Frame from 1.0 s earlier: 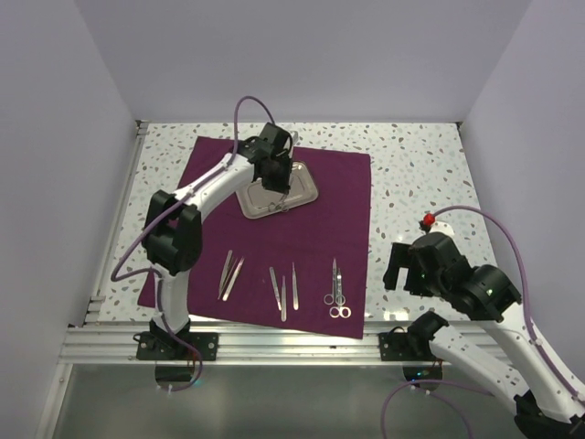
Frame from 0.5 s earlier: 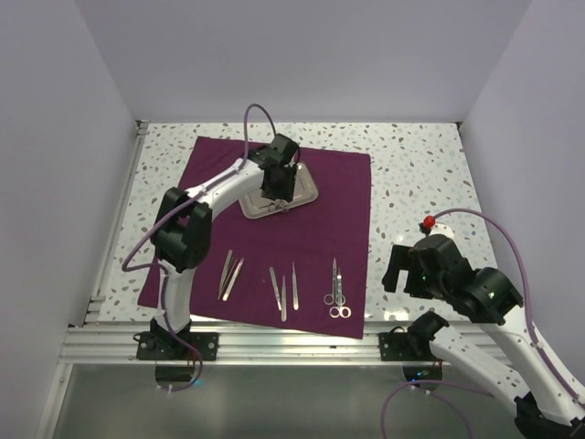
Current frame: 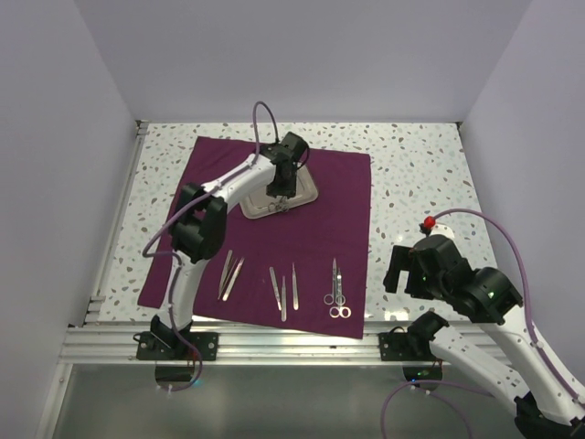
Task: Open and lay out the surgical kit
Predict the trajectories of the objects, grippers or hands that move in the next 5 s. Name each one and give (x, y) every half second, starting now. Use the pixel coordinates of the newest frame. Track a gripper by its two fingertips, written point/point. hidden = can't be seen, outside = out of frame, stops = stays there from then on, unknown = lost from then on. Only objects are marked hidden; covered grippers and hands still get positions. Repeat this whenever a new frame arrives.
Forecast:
small steel scissors: (282, 199) (282, 199) (281, 200) (278, 202) (282, 197) (302, 221) (335, 283) (339, 294) stops
robot's left gripper: (277, 196)/(288, 197) (279, 197)/(288, 198) (278, 198)/(286, 198) (273, 203)/(276, 203) (284, 191)/(287, 191) (311, 226)/(313, 226) (339, 287)/(342, 287) (328, 290)/(345, 291) (263, 240)/(300, 238) (194, 233)/(231, 231) (194, 234)/(231, 241)
robot's right gripper: (385, 281)/(420, 285) (386, 280)/(421, 285) (386, 280)/(421, 284) (385, 280)/(421, 283) (385, 280)/(420, 284) (388, 282)/(423, 286) (394, 287)/(427, 290) (399, 288)/(431, 288) (402, 285)/(432, 283) (365, 257)/(395, 259) (346, 237)/(375, 242)

